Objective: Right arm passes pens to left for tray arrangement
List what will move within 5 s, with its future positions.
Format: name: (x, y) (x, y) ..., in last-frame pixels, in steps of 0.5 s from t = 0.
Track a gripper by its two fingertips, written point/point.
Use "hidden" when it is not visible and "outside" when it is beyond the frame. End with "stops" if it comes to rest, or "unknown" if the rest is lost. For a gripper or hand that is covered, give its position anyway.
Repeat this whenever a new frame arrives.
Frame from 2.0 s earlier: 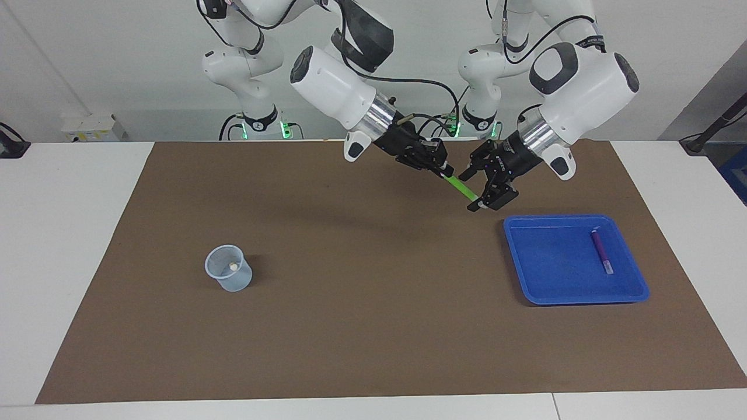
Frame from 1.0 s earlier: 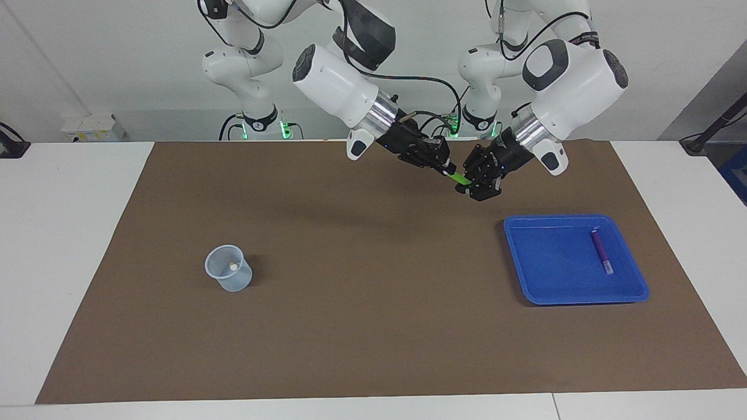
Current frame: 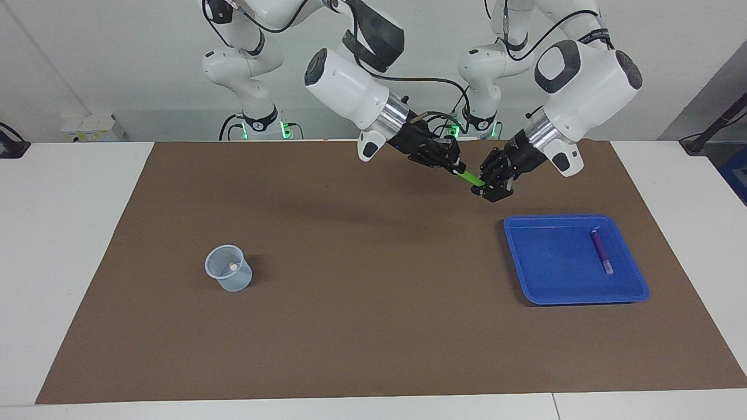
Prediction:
green pen: (474, 180) (483, 181) (507, 189) (485, 219) (479, 227) (479, 230) stops
robot's left gripper: (475, 196)/(475, 193) (512, 200)/(512, 197) (519, 200)/(519, 198) (553, 204)/(554, 202) (552, 216)/(554, 214) (501, 229)/(511, 213) (492, 234)/(499, 216) (485, 236)/(489, 219) (467, 245)/(470, 230) (468, 241)/(468, 236) (464, 238)/(464, 233)
robot's right gripper: (459, 171)/(464, 170) (440, 180)/(458, 177) (432, 179)/(460, 173) (426, 180)/(456, 175) (417, 181)/(446, 176) (387, 187)/(418, 183) (310, 196)/(345, 190) (257, 209)/(295, 203) (235, 226)/(274, 217) (214, 248)/(254, 237) (204, 264)/(245, 252)

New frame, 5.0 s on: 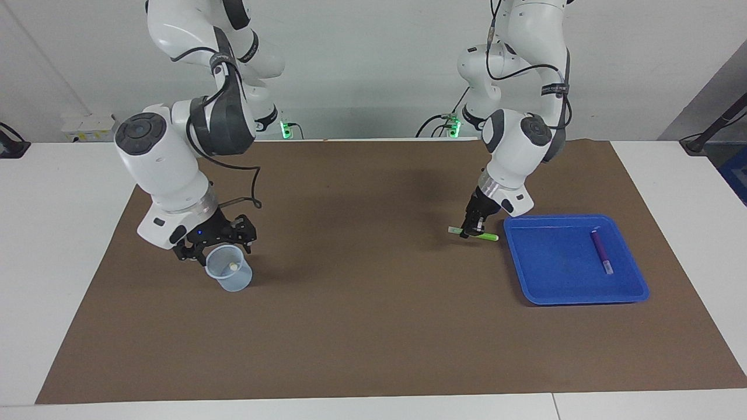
green pen: (473, 233) (503, 240) (565, 248) (576, 253) (577, 256) (575, 256) (573, 255) (571, 255) (571, 255) (576, 253) (580, 252)
robot's left gripper: (463, 238)/(463, 233) (514, 248)/(511, 243) (563, 255)/(558, 250) (581, 265)/(574, 261) (577, 267)/(570, 263) (576, 266)/(570, 262) (571, 264)/(564, 260) (568, 264)/(562, 260) (570, 265)/(564, 261) (574, 264)/(568, 260) (584, 262)/(577, 259)
robot's right gripper: (206, 263)/(247, 252) (193, 265)/(234, 254) (177, 262)/(219, 252) (189, 262)/(227, 252) (195, 263)/(232, 253) (215, 269)/(241, 261) (225, 271)/(247, 263) (226, 270)/(245, 264) (227, 271)/(241, 266) (230, 270)/(237, 267) (224, 266)/(231, 264)

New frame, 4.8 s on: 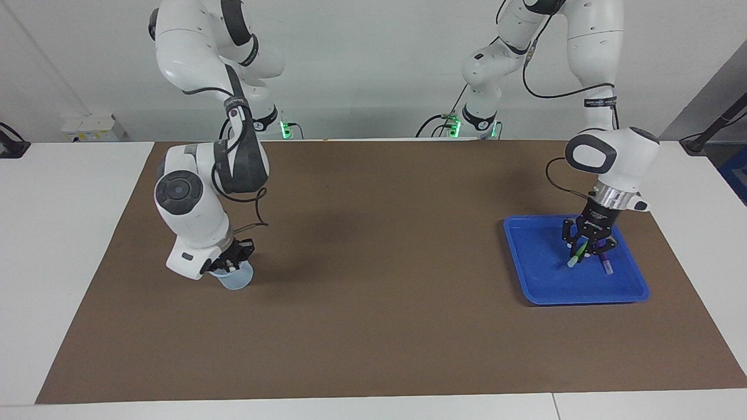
yellow pen: (232, 272) (224, 260) (217, 248) (218, 236) (226, 224) (238, 212) (301, 209) (370, 206) (393, 202) (409, 200) (434, 199)
robot's left gripper: (581, 262)/(574, 259) (591, 261)/(584, 258) (589, 261)/(582, 260) (580, 260)/(572, 259) (588, 258)/(568, 256) (602, 260)/(568, 255) (612, 261)/(575, 245) (604, 265)/(575, 243) (588, 268)/(573, 243) (582, 267)/(575, 243) (579, 257)/(578, 234)
robot's right gripper: (228, 269)/(235, 267) (216, 258)/(224, 256) (209, 247)/(217, 245) (215, 233)/(223, 231) (223, 221)/(232, 218) (236, 208)/(244, 206) (282, 202)/(290, 200) (354, 201)/(360, 201) (379, 193)/(384, 194) (397, 191)/(402, 192) (424, 191)/(428, 192)

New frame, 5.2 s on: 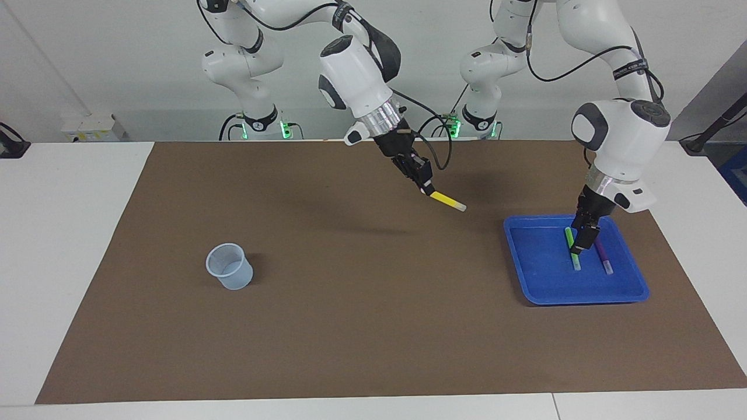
yellow pen: (445, 199) (453, 204) (464, 207) (472, 207) (472, 207) (472, 207) (472, 207) (475, 208) (486, 208) (503, 210) (535, 220)
robot's left gripper: (576, 253)/(576, 230) (554, 243)/(539, 220) (524, 241)/(506, 216) (496, 231)/(481, 205) (491, 219)/(481, 195) (482, 222)/(475, 201) (470, 215)/(468, 209) (471, 214)/(470, 209) (488, 216)/(487, 212) (512, 219)/(514, 216) (538, 229)/(543, 227)
robot's right gripper: (427, 192)/(431, 194) (432, 197)/(435, 199) (447, 199)/(450, 201) (451, 198)/(454, 200) (451, 198)/(454, 200) (451, 199)/(454, 201) (451, 200)/(454, 201) (451, 199)/(454, 202) (440, 194)/(455, 204) (387, 203)/(413, 214) (300, 183)/(334, 192)

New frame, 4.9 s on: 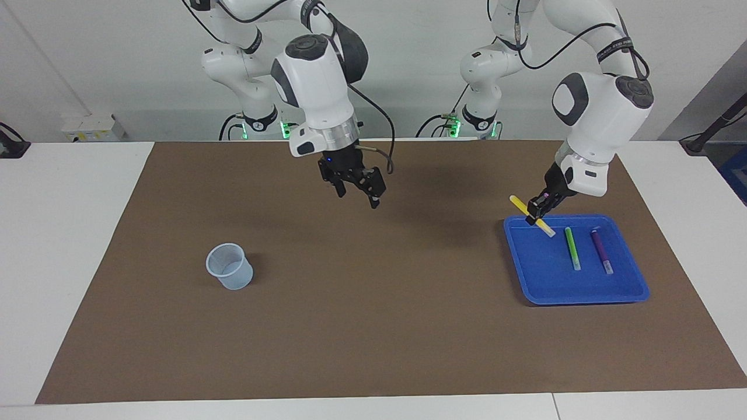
yellow pen: (532, 216) (543, 232) (549, 245) (540, 249) stops
robot's left gripper: (535, 225)/(539, 223) (542, 243)/(547, 242) (540, 254)/(545, 254) (535, 253)/(540, 253) (535, 254)/(540, 254) (530, 255)/(550, 254) (538, 253)/(570, 251) (543, 251)/(575, 249) (555, 250)/(586, 246) (569, 242)/(603, 238) (584, 232)/(619, 227)
robot's right gripper: (324, 190)/(356, 199) (247, 171)/(285, 177) (220, 177)/(259, 179) (219, 177)/(258, 178) (218, 175)/(257, 177) (218, 174)/(258, 175) (218, 172)/(258, 173) (209, 171)/(249, 172) (208, 170)/(248, 172) (194, 170)/(237, 171) (191, 170)/(233, 171)

